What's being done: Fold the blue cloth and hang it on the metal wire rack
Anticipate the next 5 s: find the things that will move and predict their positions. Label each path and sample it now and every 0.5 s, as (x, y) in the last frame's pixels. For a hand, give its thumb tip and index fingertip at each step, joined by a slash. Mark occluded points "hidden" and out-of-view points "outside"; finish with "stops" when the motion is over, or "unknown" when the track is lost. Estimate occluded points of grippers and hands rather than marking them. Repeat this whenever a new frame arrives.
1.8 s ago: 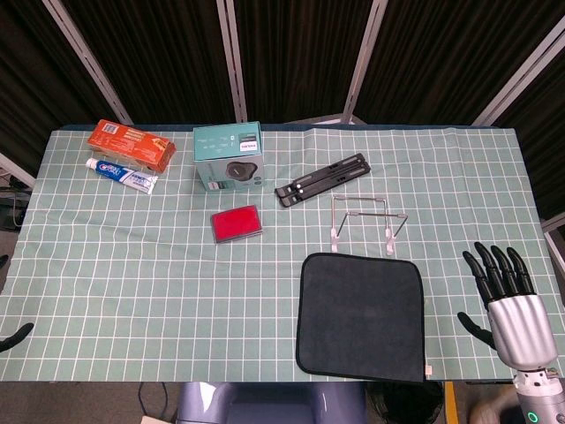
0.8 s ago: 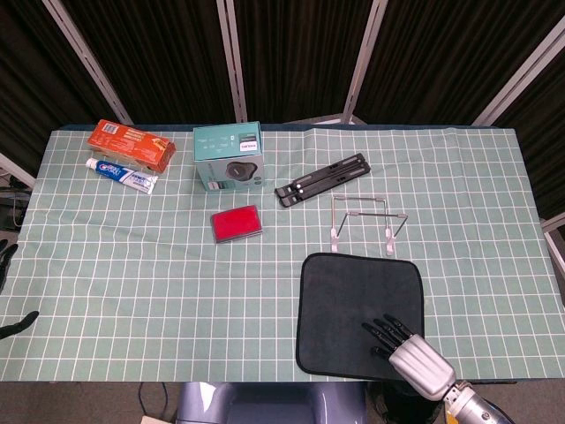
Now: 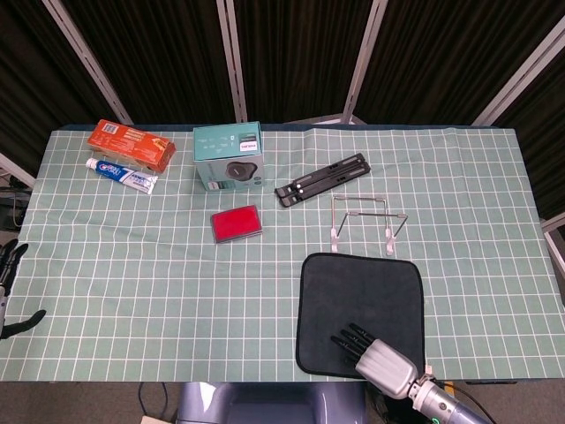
blue and dark grey cloth: (361, 317) (361, 317) (361, 317) (361, 316) (361, 315) (361, 312) (361, 308) (361, 302) (360, 290) (359, 286) (360, 284)
right robot hand: (349, 360)/(332, 337) (349, 360)/(336, 344) (349, 361)/(344, 355) (353, 359)/(350, 356) (356, 353)/(353, 349) (362, 349)/(358, 345) (365, 337)/(361, 332) (366, 314)/(362, 310) (355, 276)/(351, 271) (353, 260)/(350, 255) (355, 254)/(353, 249)

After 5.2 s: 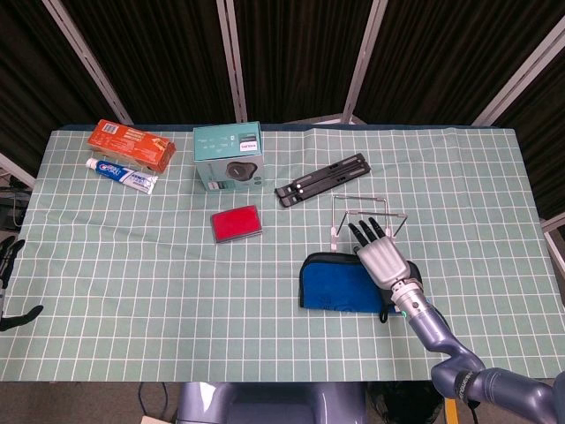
right robot hand: (357, 254)/(354, 248) (356, 250)/(353, 245) (358, 246)/(355, 240) (362, 247)/(359, 241) (361, 249)/(358, 243) (361, 254)/(355, 244) (370, 275)/(365, 254) (380, 281)/(373, 260) (382, 279)/(373, 260) (391, 281)/(385, 262) (406, 283)/(406, 266)

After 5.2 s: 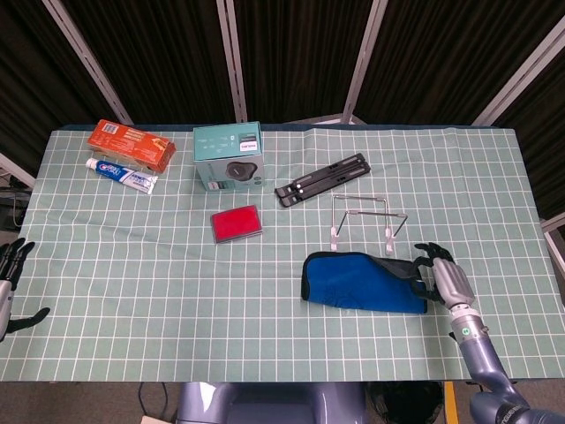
right robot hand: (412, 284)/(414, 267) (421, 282)/(420, 271) (425, 284)/(421, 269) (402, 290)/(402, 234) (371, 297)/(340, 250) (339, 281)/(305, 249) (318, 281)/(292, 260) (310, 283)/(293, 270) (309, 282)/(296, 272) (308, 281)/(299, 272) (310, 280)/(303, 272)

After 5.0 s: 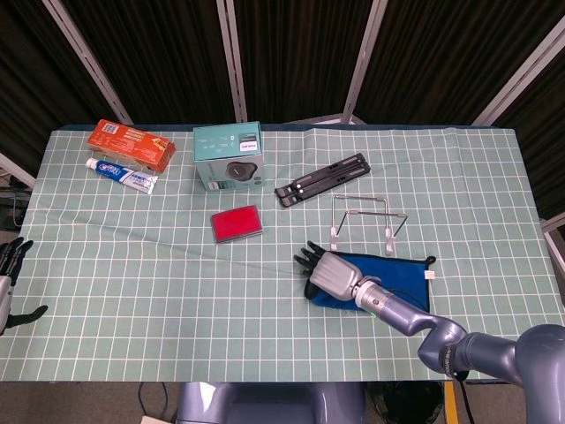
blue and dark grey cloth: (368, 284) (368, 284) (370, 284) (371, 285) (372, 285) (368, 279) (364, 257) (368, 242) (370, 228) (376, 212) (380, 205)
left robot hand: (47, 307)/(33, 241) (47, 307)/(33, 241) (48, 307)/(34, 242) (48, 307)/(34, 242) (48, 307)/(34, 242) (48, 307)/(32, 242) (45, 308)/(27, 241) (42, 309)/(23, 242) stops
right robot hand: (310, 280)/(303, 272) (312, 281)/(306, 274) (315, 281)/(311, 275) (320, 282)/(315, 276) (325, 281)/(321, 274) (337, 264)/(333, 256) (359, 231)/(357, 220) (380, 213)/(379, 200) (388, 195)/(391, 181) (403, 176)/(408, 161) (410, 166)/(415, 152)

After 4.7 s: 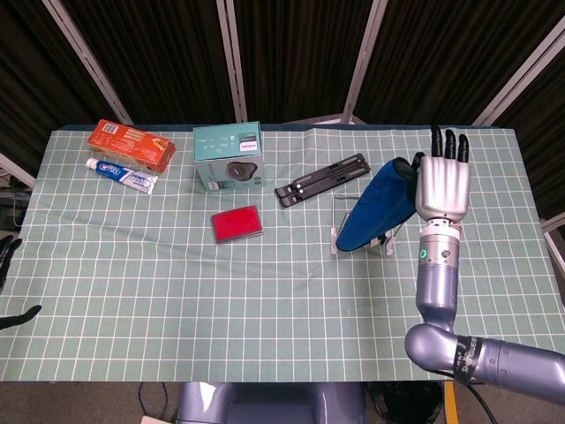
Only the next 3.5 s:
blue and dark grey cloth: (380, 207) (380, 204) (374, 205) (371, 208) (370, 226) stops
right robot hand: (412, 170)/(418, 155) (408, 164)/(413, 150) (394, 165)/(399, 152) (382, 168)/(387, 156) (374, 185)/(381, 125) (402, 227)/(405, 167) (430, 268)/(429, 209) (453, 301)/(448, 242)

